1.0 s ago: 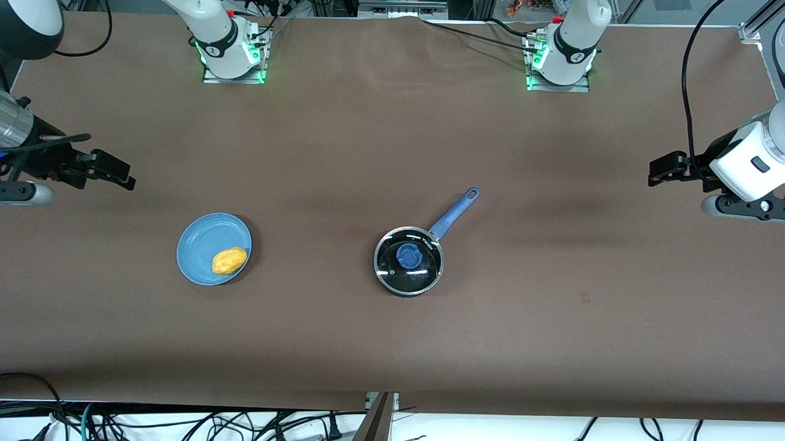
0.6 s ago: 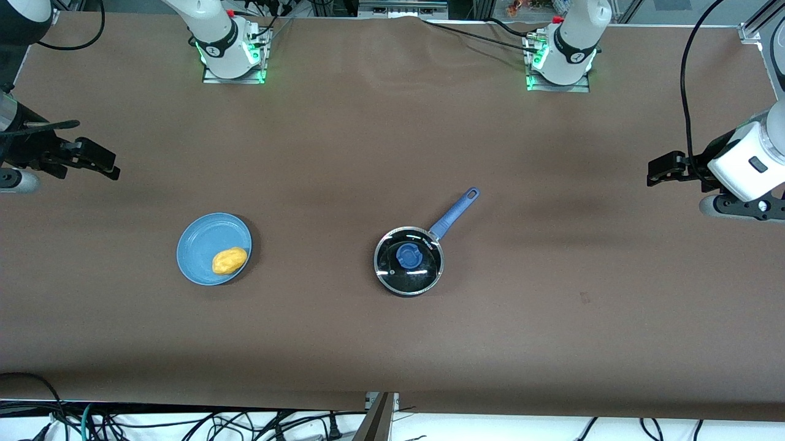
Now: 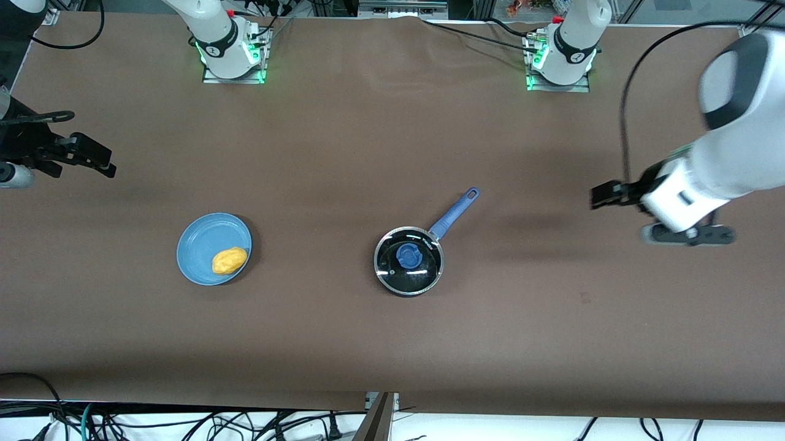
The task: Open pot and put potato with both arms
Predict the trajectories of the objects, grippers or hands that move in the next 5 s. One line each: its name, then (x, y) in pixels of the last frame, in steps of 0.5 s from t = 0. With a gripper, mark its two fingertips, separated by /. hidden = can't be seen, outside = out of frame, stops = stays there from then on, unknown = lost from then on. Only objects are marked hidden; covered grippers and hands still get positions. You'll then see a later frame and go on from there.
yellow potato: (229, 261) (229, 261) (229, 261) (229, 261) (229, 261) (229, 261) (230, 259) (240, 253) (274, 244) (332, 237) (387, 250)
glass lid with blue knob: (408, 260) (408, 260) (408, 260) (408, 260) (408, 260) (408, 260) (408, 261) (424, 264) (479, 274) (549, 274) (616, 261)
robot's left gripper: (592, 204)/(637, 206) (459, 237)/(497, 229) (405, 243)/(440, 233) (392, 261)/(426, 249) (393, 263)/(426, 251) (389, 260)/(419, 249) (394, 261)/(416, 252) (397, 262)/(419, 253) (447, 274)/(473, 270) (539, 267)/(565, 273) (620, 255)/(644, 266)
robot's right gripper: (62, 173)/(111, 173) (61, 177)/(111, 178) (82, 176)/(128, 177) (140, 220)/(180, 219) (187, 251)/(221, 253) (205, 261)/(237, 267) (212, 263)/(236, 268) (215, 263)/(235, 267) (230, 255)/(248, 261) (318, 235)/(333, 248) (378, 246)/(388, 262)

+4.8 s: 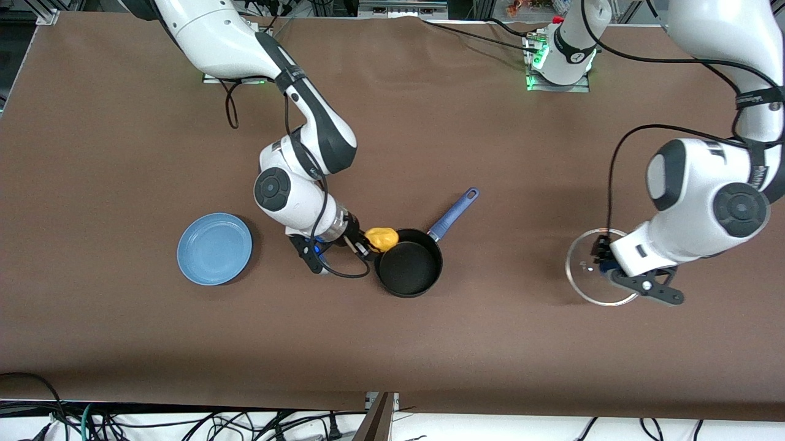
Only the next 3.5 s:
yellow potato: (381, 239) (396, 265) (404, 279) stops
glass lid with blue knob: (605, 267) (632, 254) (651, 244) stops
robot's left gripper: (595, 260)/(620, 269) (638, 246)/(660, 257) (650, 234)/(669, 245) (647, 230)/(670, 245) (642, 233)/(671, 251) (625, 221)/(662, 232) (625, 187)/(669, 193) (640, 163)/(686, 167)
robot's right gripper: (362, 237)/(374, 252) (387, 252)/(399, 276) (338, 244)/(361, 268) (228, 209)/(265, 222) (122, 154)/(165, 158) (109, 153)/(152, 155) (94, 160)/(141, 162) (78, 152)/(128, 155)

